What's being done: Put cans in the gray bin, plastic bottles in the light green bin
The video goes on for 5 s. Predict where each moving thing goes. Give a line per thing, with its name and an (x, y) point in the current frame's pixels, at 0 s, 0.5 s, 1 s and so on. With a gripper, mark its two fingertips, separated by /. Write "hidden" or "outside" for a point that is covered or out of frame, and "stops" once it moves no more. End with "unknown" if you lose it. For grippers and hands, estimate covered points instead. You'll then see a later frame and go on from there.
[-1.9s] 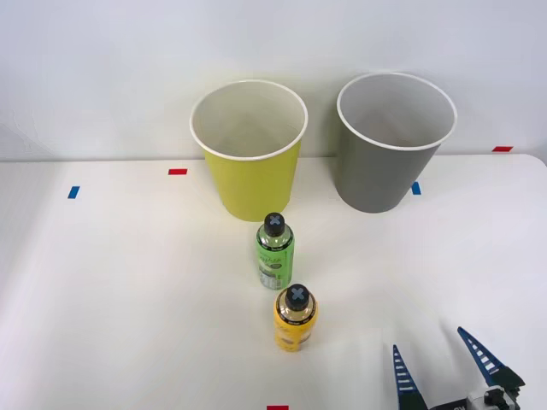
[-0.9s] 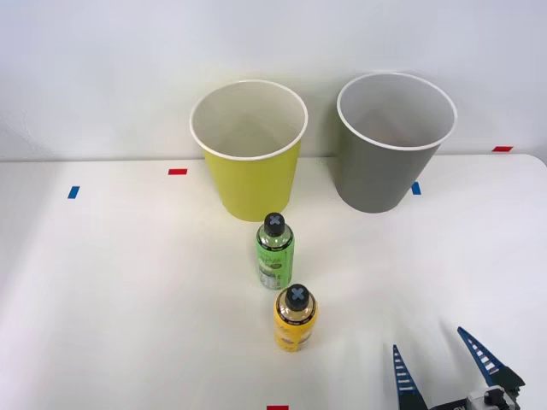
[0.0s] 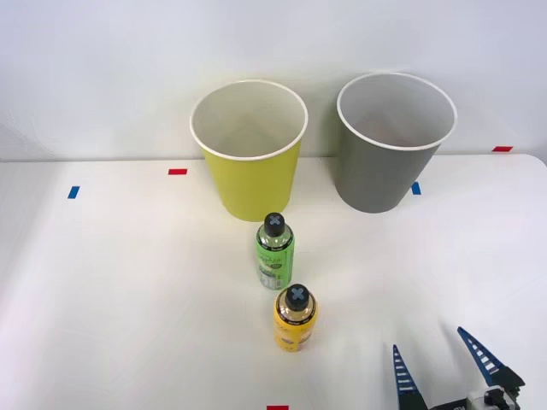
robot's right gripper: (398, 348)/(458, 332) (398, 348)/(458, 332) (397, 357)/(456, 342) (381, 359)/(437, 334) (369, 371)/(420, 336) (336, 370)/(383, 326) (316, 365)/(362, 318) (292, 352)/(338, 305) (270, 332)/(315, 286) (258, 322)/(304, 277) (276, 305)/(289, 292)

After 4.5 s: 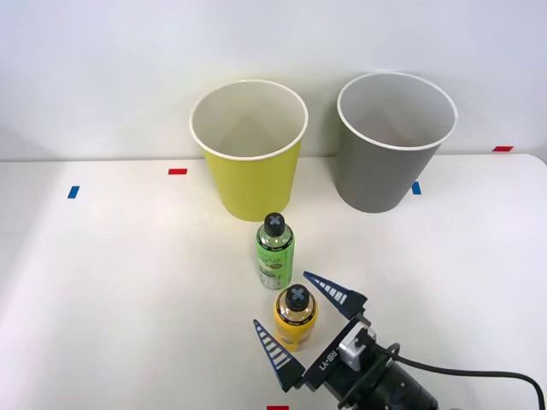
yellow plastic bottle: (295, 319) (299, 321) (321, 307) (347, 285) (354, 209) (343, 124) (302, 64) (250, 45) (231, 42) (239, 129) (251, 173)
robot's right gripper: (259, 321)/(303, 277) (277, 304)/(288, 293) (298, 304)/(308, 295) (327, 267)/(338, 258) (337, 198)/(348, 191) (321, 91)/(333, 86) (280, 27)/(293, 24) (228, 25)/(239, 22) (206, 22)/(223, 17) (190, 29)/(245, 11) (201, 23)/(258, 2)

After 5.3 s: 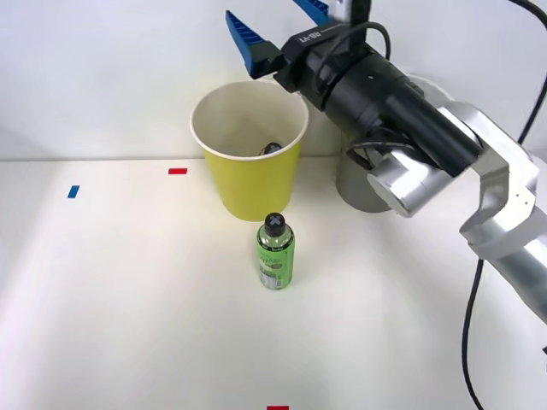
yellow plastic bottle: (259, 177) (266, 171) (269, 161) stops
robot's right gripper: (230, 15)/outside (303, 59)/(358, 39) (370, 164)/(417, 149) (400, 236)/(445, 235) (407, 278)/(454, 282) (406, 294)/(455, 298) (397, 301)/(450, 301) (381, 324)/(434, 315) (383, 339)/(437, 328) (393, 360)/(446, 351) (391, 375)/(445, 364)

